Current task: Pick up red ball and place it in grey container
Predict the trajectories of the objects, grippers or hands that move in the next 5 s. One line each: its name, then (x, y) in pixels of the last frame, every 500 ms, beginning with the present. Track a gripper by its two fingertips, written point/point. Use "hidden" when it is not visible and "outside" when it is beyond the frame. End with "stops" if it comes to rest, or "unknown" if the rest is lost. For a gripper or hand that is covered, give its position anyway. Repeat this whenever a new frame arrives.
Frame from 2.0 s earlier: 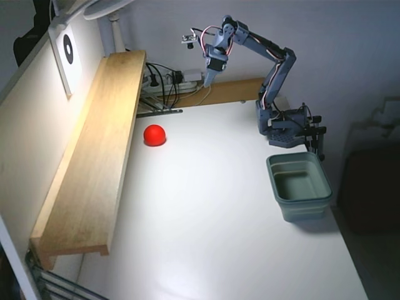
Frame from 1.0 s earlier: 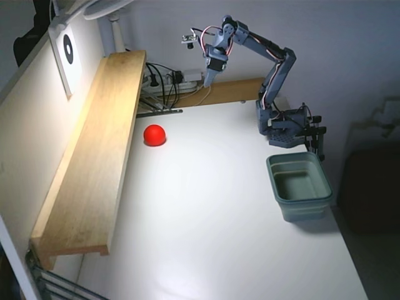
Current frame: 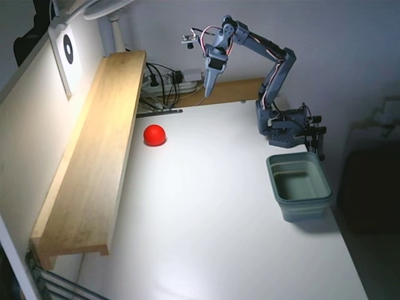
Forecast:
gripper: (205, 87)/(204, 99) (205, 86)/(203, 98) (208, 89)/(207, 101) (211, 100)/(210, 113) (213, 111)/(212, 124) (212, 116)/(210, 129) (198, 111)/(197, 123) (196, 114)/(194, 127) (197, 120)/(193, 132) stops

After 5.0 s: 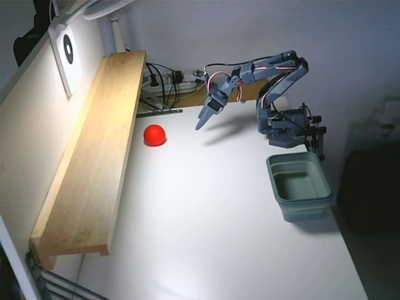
red ball: (154, 136) (154, 136) (154, 136) (154, 136) (154, 136) (154, 136) (153, 135) (152, 135) (155, 134) (161, 134) (169, 133)
gripper: (198, 118)/(193, 130) (197, 120)/(193, 133) (186, 130)/(181, 143) (171, 134)/(166, 147) (171, 131)/(165, 144) (165, 134)/(159, 147) (152, 136)/(145, 148) (150, 136)/(145, 146) (150, 137)/(146, 145) (150, 137)/(146, 145) (166, 136)/(162, 145)

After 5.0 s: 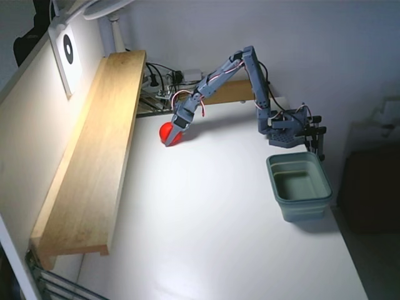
red ball: (171, 133) (182, 127) (179, 112) (172, 90) (168, 79) (176, 99) (206, 116) (256, 124) (298, 124) (298, 124) (292, 124)
gripper: (168, 136)/(163, 145) (179, 130)/(175, 139) (176, 116)/(172, 124) (170, 91)/(165, 99) (165, 84)/(162, 92) (169, 106)/(174, 114) (195, 125)/(210, 131) (246, 137)/(269, 139) (289, 138)/(314, 136) (289, 138)/(314, 136) (284, 138)/(309, 137)

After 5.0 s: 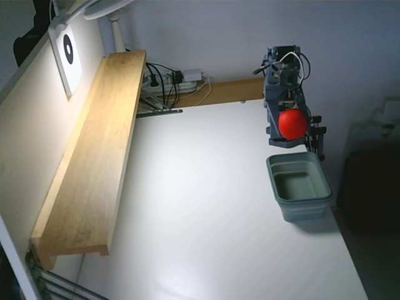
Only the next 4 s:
red ball: (292, 124) (292, 135) (291, 145) (300, 181) stops
gripper: (284, 138)/(309, 137) (284, 149)/(308, 148) (284, 159)/(308, 158) (284, 161)/(319, 159) (272, 160)/(305, 160) (239, 153)/(263, 156) (210, 134)/(222, 139) (199, 111)/(202, 114) (201, 95)/(201, 96)

